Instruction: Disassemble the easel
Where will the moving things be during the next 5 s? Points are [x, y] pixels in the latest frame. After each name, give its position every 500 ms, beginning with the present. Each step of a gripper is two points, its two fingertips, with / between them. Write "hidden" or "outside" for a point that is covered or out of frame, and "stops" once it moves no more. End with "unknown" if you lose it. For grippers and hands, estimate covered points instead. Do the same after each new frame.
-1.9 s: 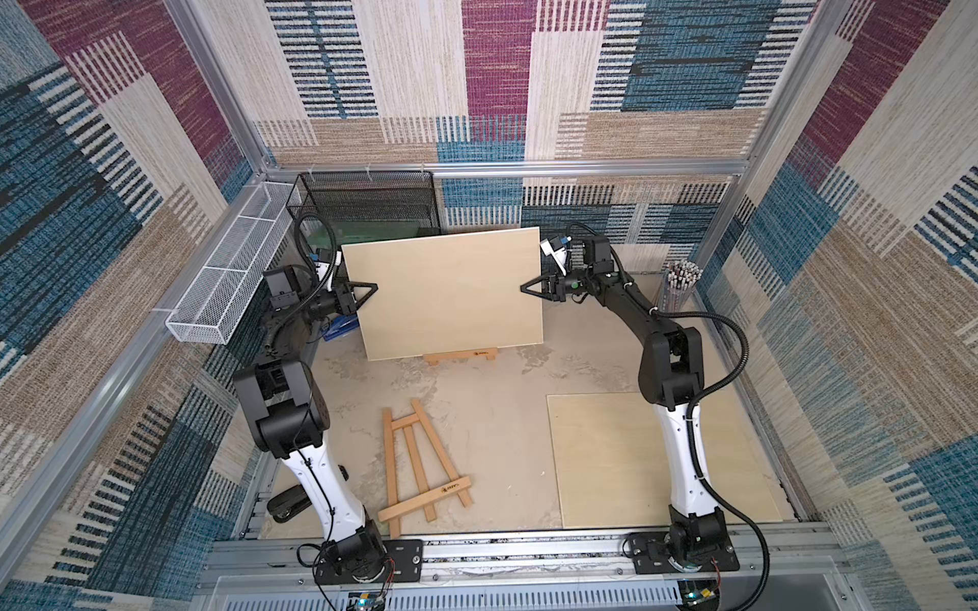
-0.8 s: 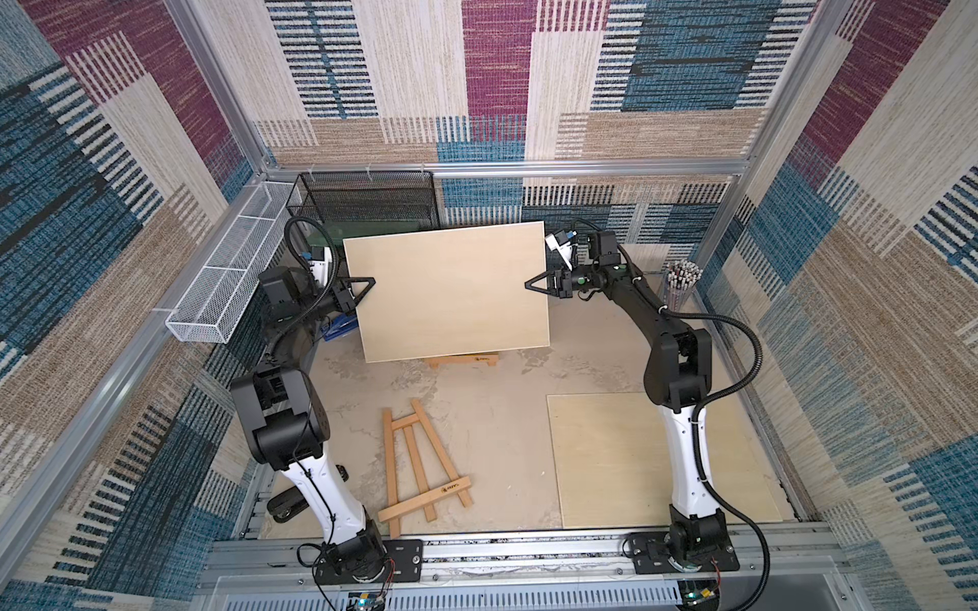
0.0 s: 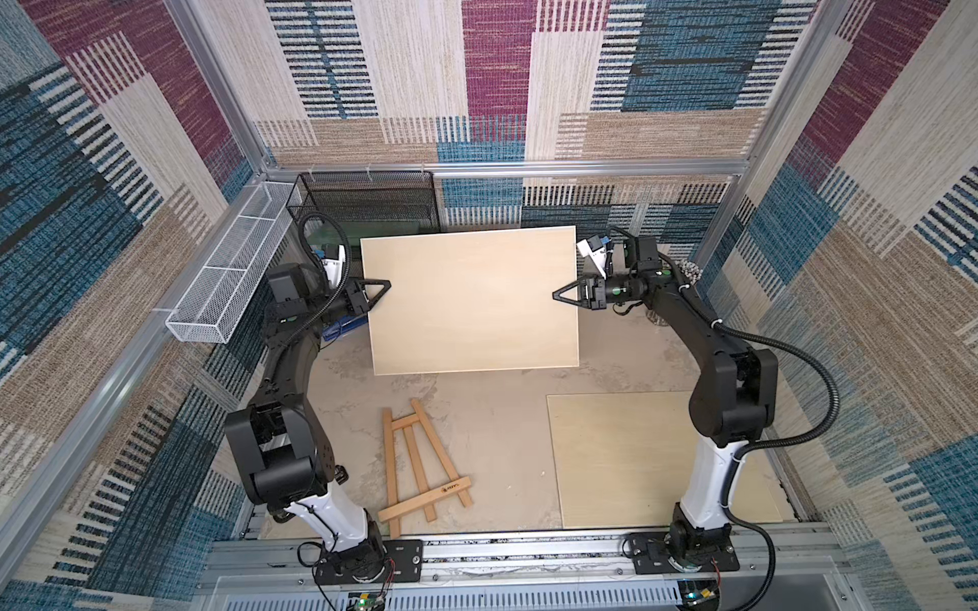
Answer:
light plywood board: [474, 302] [501, 345] [511, 373] [520, 390] [527, 403] [532, 412] [533, 417] [537, 426] [545, 443] [563, 453] [590, 452]
robot's left gripper: [386, 284]/[394, 284] [412, 321]/[420, 320] [424, 348]/[433, 346] [431, 367]/[439, 365] [438, 380]/[443, 378] [449, 387]/[450, 386] [450, 388]/[450, 387] [453, 393]/[454, 392] [459, 409]/[460, 408] [469, 421]/[471, 419] [489, 421]/[493, 419]
robot's right gripper: [550, 298]/[550, 297] [583, 340]/[584, 340] [593, 371]/[595, 372] [597, 383]/[603, 385] [601, 391]/[609, 396] [599, 397]/[614, 405] [602, 396]/[623, 407] [621, 376]/[647, 390] [611, 361]/[637, 373] [605, 357]/[630, 369] [602, 355]/[627, 367]

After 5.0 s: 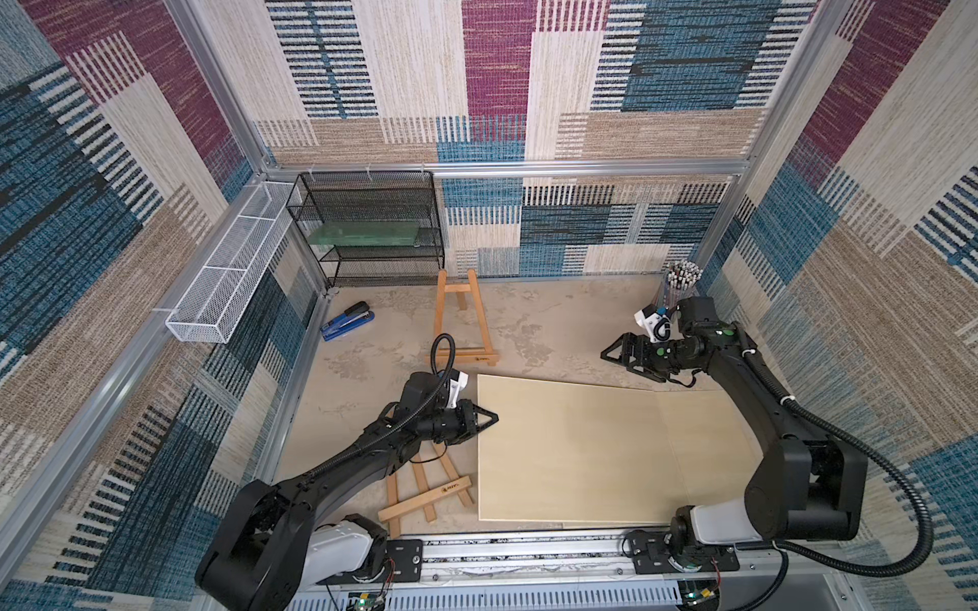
light plywood board: [591, 452] [630, 446] [654, 446] [660, 448] [660, 452] [658, 458] stops
robot's left gripper: [492, 421]/[495, 419] [532, 415]/[537, 413] [558, 415]/[562, 413] [565, 416]/[570, 415] [564, 420]/[571, 418] [541, 434]/[561, 432] [517, 403]/[546, 402] [456, 386]/[489, 379] [419, 388]/[451, 379] [410, 397]/[442, 386] [405, 404]/[438, 393]
robot's right gripper: [602, 355]/[626, 367] [601, 353]/[626, 365] [602, 351]/[626, 362] [604, 349]/[628, 360] [603, 348]/[627, 360] [603, 348]/[627, 360] [590, 350]/[613, 361] [534, 341]/[556, 342] [494, 333]/[517, 329] [479, 328]/[502, 322] [470, 331]/[485, 326]

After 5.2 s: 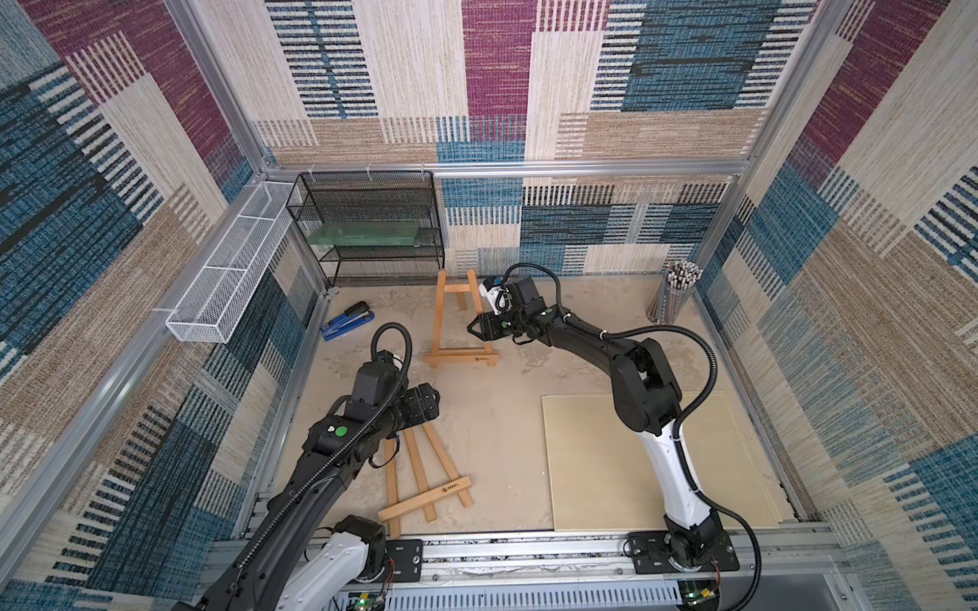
small wooden easel: [462, 322] [454, 313] [454, 314] [467, 322] [483, 339] [477, 359] [473, 362] [472, 356] [489, 375] [502, 392] [493, 389]
robot's left gripper: [404, 406]/[437, 394] [400, 407]/[433, 394] [399, 409]/[430, 396] [375, 378]/[405, 361] [382, 348]/[407, 333] [425, 322]/[442, 313] [459, 333]/[472, 327] [477, 358]/[487, 353] [468, 379]/[480, 373] [446, 386]/[463, 380] [426, 370]/[449, 364]
robot's right gripper: [468, 328]/[482, 324] [468, 321]/[474, 318] [468, 320]/[474, 317] [482, 327]/[488, 324] [501, 345]/[506, 340] [493, 361]/[496, 355] [490, 364]/[493, 358] [488, 356]/[492, 351] [492, 374]/[495, 370] [516, 397]/[520, 394] [500, 392]/[505, 390]

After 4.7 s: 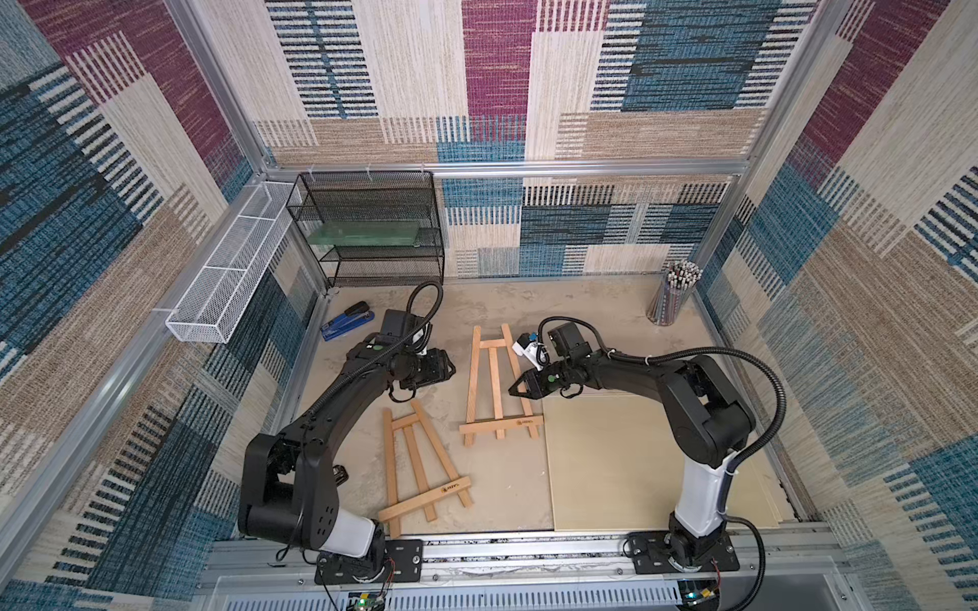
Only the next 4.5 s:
small wooden easel: [498, 386] [489, 391] [482, 394] stops
robot's left gripper: [434, 376]/[454, 370] [424, 368]/[447, 362] [415, 365]/[440, 358] [405, 361]/[433, 354] [381, 365]/[414, 358] [367, 367]/[401, 361] [361, 380]/[396, 377] [367, 377]/[401, 375] [367, 369]/[402, 367] [365, 368]/[400, 365]
robot's right gripper: [510, 392]/[515, 390] [500, 394]/[505, 393] [493, 390]/[503, 389] [501, 375]/[525, 370] [545, 338]/[573, 332] [605, 337]/[638, 335] [623, 357]/[658, 356] [627, 358]/[662, 356] stops

